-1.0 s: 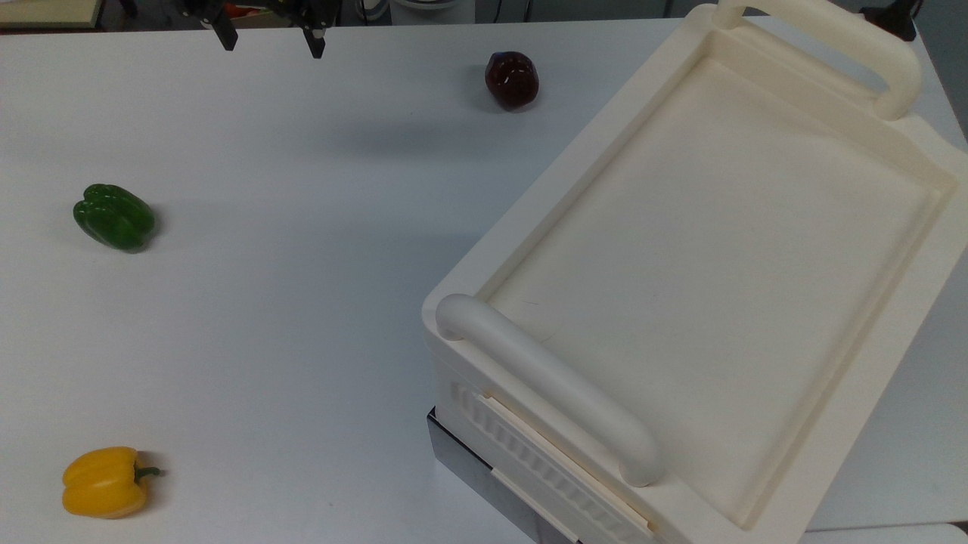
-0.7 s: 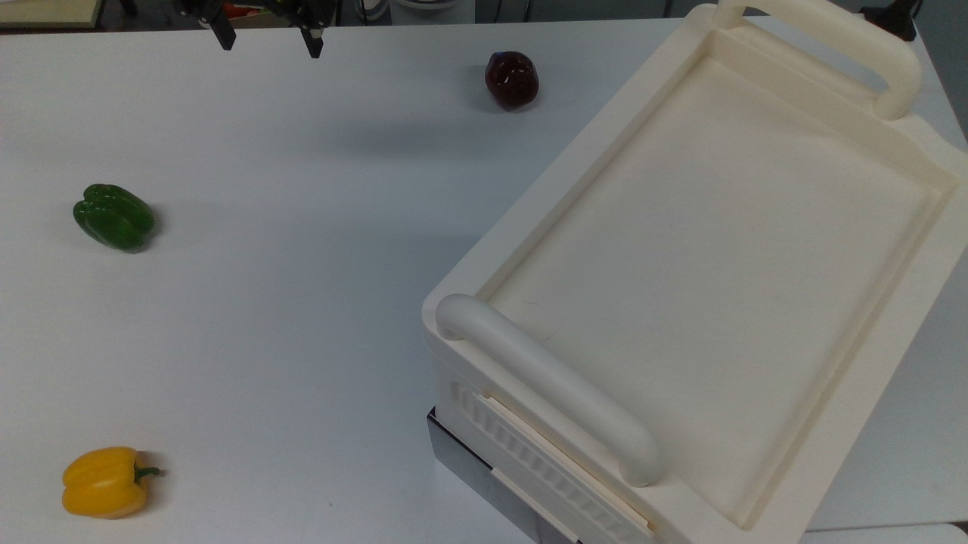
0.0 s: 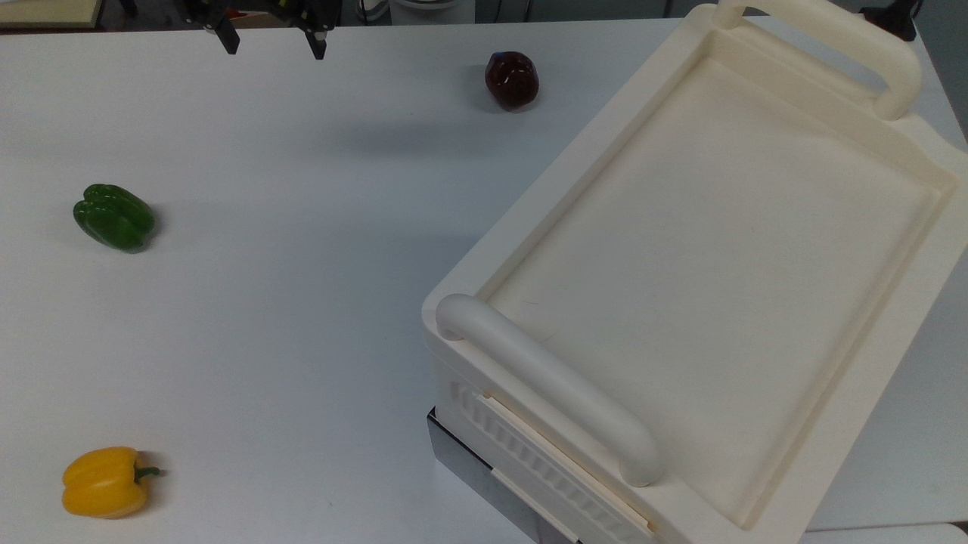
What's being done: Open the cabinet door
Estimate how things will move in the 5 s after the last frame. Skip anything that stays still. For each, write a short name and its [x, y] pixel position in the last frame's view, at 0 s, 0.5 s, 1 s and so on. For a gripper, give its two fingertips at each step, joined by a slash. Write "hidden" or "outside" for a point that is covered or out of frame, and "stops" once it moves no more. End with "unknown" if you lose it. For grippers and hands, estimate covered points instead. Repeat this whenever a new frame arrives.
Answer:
white cabinet door with copper handle: hidden hidden hidden hidden hidden hidden hidden hidden hidden [523, 198] [454, 186]
gripper: [245, 58]/[323, 61] [254, 59]/[334, 56] [328, 68]/[412, 41] [452, 103]/[532, 66] [546, 121]/[582, 102] [586, 136]/[615, 119] [603, 144]/[629, 129] [621, 138]/[632, 131] [620, 137]/[630, 130] [554, 109]/[565, 103] [418, 113]/[428, 109]

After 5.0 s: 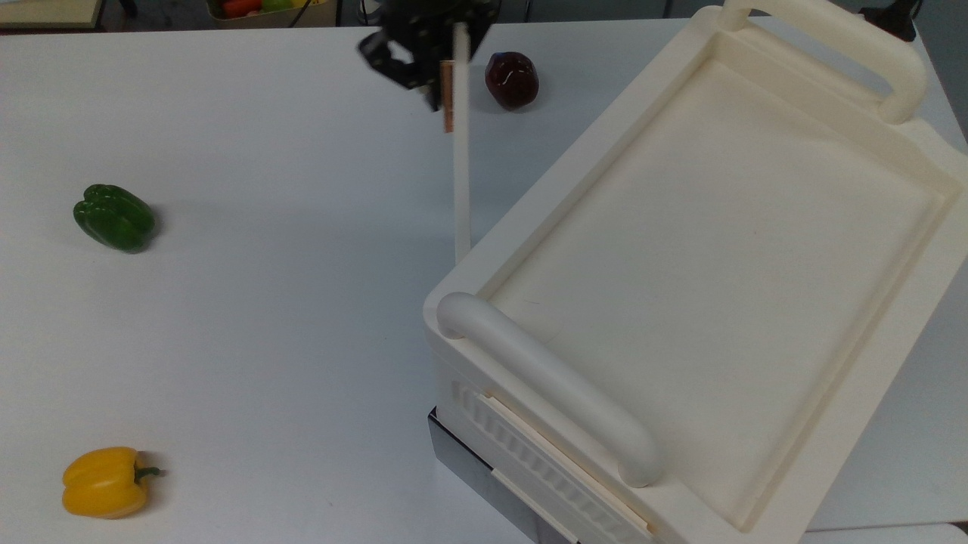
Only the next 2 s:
white cabinet door with copper handle: [461, 184] [384, 206] [345, 240] [336, 247] [335, 247]
gripper: [433, 109]/[441, 106] [274, 79]/[345, 60] [228, 42]/[311, 45] [230, 38]/[312, 42] [238, 30]/[319, 35]

